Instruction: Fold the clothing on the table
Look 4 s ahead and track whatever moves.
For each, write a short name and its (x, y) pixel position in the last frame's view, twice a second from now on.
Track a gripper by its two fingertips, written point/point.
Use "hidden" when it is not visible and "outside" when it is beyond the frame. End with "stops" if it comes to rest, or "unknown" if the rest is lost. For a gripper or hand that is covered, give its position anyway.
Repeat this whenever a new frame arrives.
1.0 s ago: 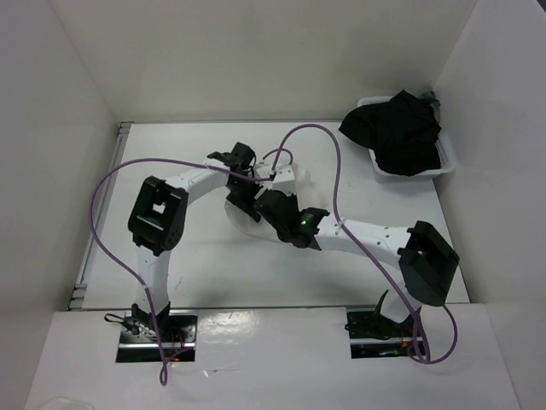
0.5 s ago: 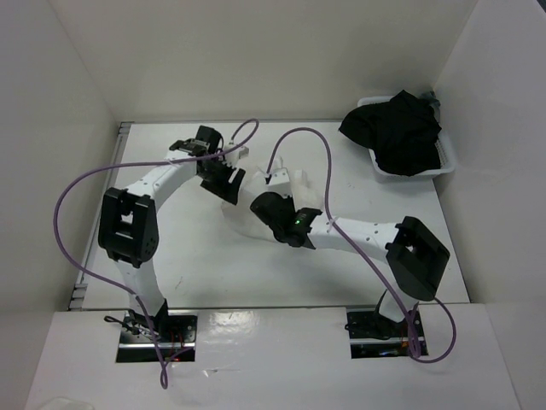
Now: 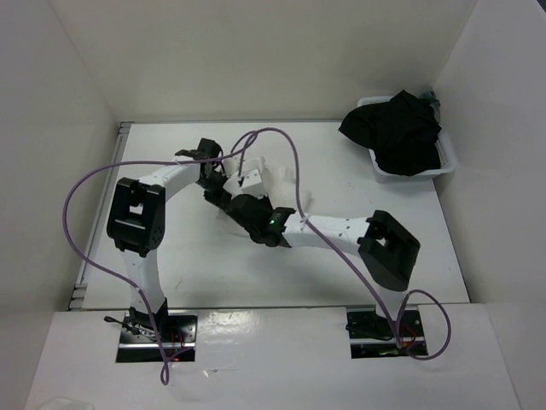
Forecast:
white garment: (263, 199) (261, 205) stops
robot's left gripper: (228, 211)/(230, 212) (213, 206)/(227, 211) (187, 158)/(208, 169) (225, 213)/(239, 225) (226, 212)/(241, 224) (199, 171)/(221, 181) (127, 199)/(156, 197) (121, 204)/(152, 201) (124, 205)/(154, 202)
robot's right gripper: (262, 209)/(263, 209) (242, 233)/(263, 220) (240, 194)/(263, 188) (278, 224)/(278, 225) (277, 217)/(279, 217) (310, 175)/(336, 185) (327, 213)/(352, 225) (327, 218)/(351, 230) (327, 220)/(350, 232)

